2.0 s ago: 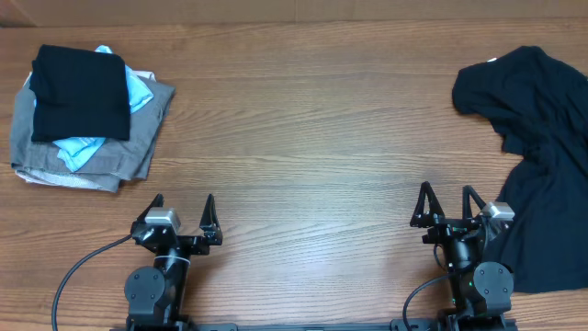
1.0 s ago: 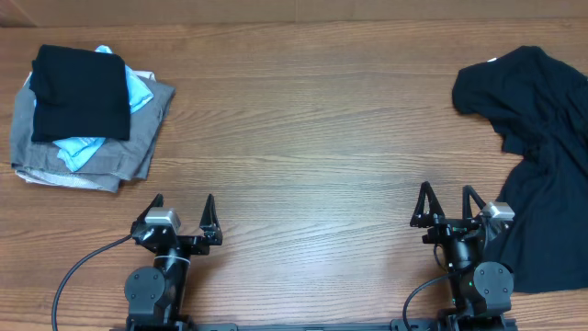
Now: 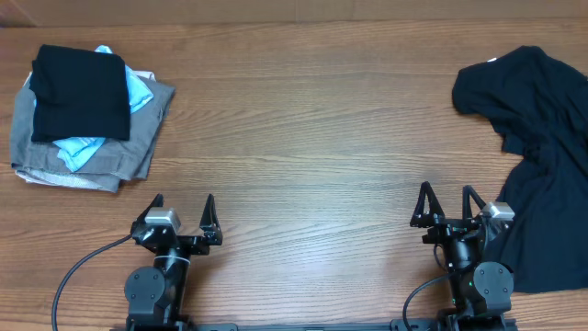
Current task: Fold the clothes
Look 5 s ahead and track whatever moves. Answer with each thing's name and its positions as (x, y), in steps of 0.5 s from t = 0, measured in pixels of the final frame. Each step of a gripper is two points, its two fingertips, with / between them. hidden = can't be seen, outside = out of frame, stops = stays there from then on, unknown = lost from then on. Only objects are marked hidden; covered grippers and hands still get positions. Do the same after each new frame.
robot's right gripper: (422, 185)/(463, 188) (422, 185)/(463, 188) (422, 185)/(463, 188) (422, 185)/(463, 188) (430, 188)/(472, 191) (469, 179)/(520, 185) (447, 93)/(504, 108) (481, 96)/(496, 103) (478, 114)/(478, 114) (468, 119)/(468, 119) (480, 104)/(482, 105)

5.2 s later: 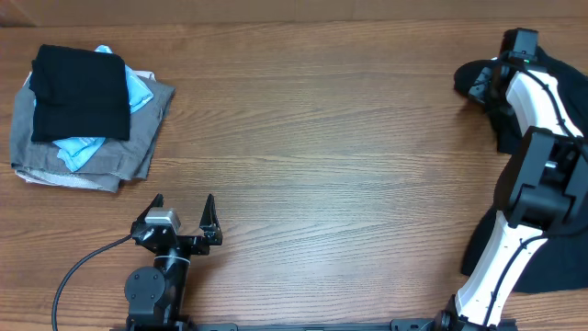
black t-shirt: (544, 173) (545, 174) (544, 174) (544, 174) (544, 174) (543, 174) (538, 174) (511, 173) (473, 165) stops
robot's right gripper: (487, 100)/(489, 101) (513, 101)/(523, 107) (512, 107)/(534, 118) (495, 86)/(518, 96) (470, 84)/(495, 84) (464, 100)/(487, 95) (464, 100)/(464, 100) (386, 103)/(386, 103) (341, 105)/(342, 105) (361, 101)/(382, 106) (364, 111)/(388, 118)

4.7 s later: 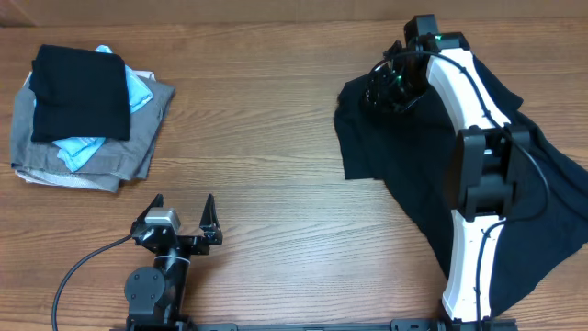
black t-shirt: (473, 165) (473, 165) (473, 165) (444, 167) (415, 168) stops
robot's left gripper: (160, 197)/(207, 195) (160, 197)/(207, 195) (160, 197)/(207, 195) (160, 197)/(207, 195) (160, 197)/(207, 195) (160, 197)/(207, 195) (160, 197)/(207, 195) (151, 190)/(200, 187) (155, 178)/(209, 186) (191, 108)/(243, 115) (287, 122)/(290, 123)
robot's right gripper: (360, 104)/(382, 110) (363, 128)/(366, 128) (354, 166)/(354, 166) (309, 169)/(309, 169) (238, 206)/(242, 206) (308, 148)/(320, 149) (418, 122)/(461, 143) (439, 121)/(481, 145) stops

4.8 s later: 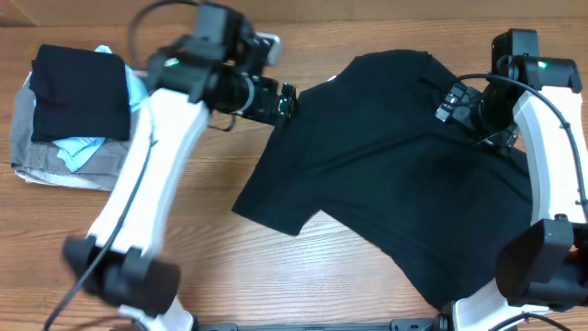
black t-shirt: (415, 168) (415, 168) (415, 168) (409, 169) (386, 170) (362, 171) stops
robot's left gripper: (254, 99)/(294, 107) (290, 139)/(290, 139) (277, 136)/(277, 136) (269, 146)/(270, 146) (246, 148)/(246, 148) (216, 155)/(216, 155) (225, 104)/(225, 104) (299, 55)/(299, 55) (313, 59)/(313, 59) (306, 77)/(306, 77) (302, 83)/(303, 83)

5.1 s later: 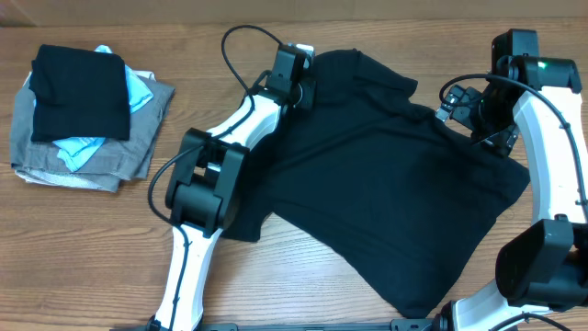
black t-shirt: (358, 172) (358, 172) (358, 172) (358, 172) (358, 172) (355, 173) (348, 174) (339, 176) stops
robot's left gripper: (300, 79)/(305, 80) (283, 70)/(283, 70) (257, 162)/(258, 162) (219, 205)/(219, 205) (204, 214)/(204, 214) (201, 218)/(201, 218) (176, 218)/(176, 218) (167, 194)/(173, 191) (154, 146)/(194, 123) stops
robot's right gripper: (438, 122)/(481, 146) (438, 122)/(481, 146) (438, 122)/(481, 146) (438, 122)/(481, 146) (438, 123)/(481, 146) (438, 122)/(481, 146) (438, 123)/(481, 146) (438, 123)/(481, 146) (438, 122)/(481, 146) (423, 86)/(461, 105) (411, 71)/(431, 79)

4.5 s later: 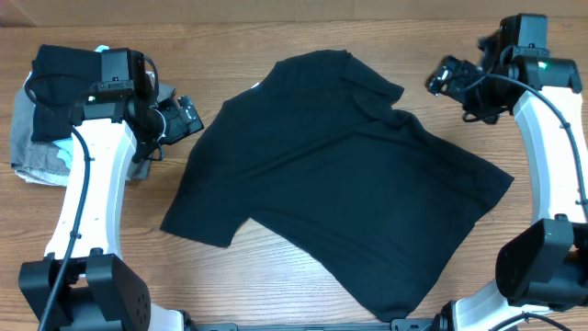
black t-shirt: (339, 176) (339, 176) (339, 176) (340, 175) (345, 172) (350, 170) (354, 168) stops
robot's right gripper: (423, 86)/(461, 105) (411, 71)/(431, 79) (388, 79)/(407, 85) (384, 94)/(403, 101) (392, 92)/(397, 93) (412, 76)/(412, 76) (434, 74)/(434, 74) (434, 79)/(452, 87) (430, 44)/(431, 44) (400, 69)/(400, 69) (407, 68)/(407, 68)

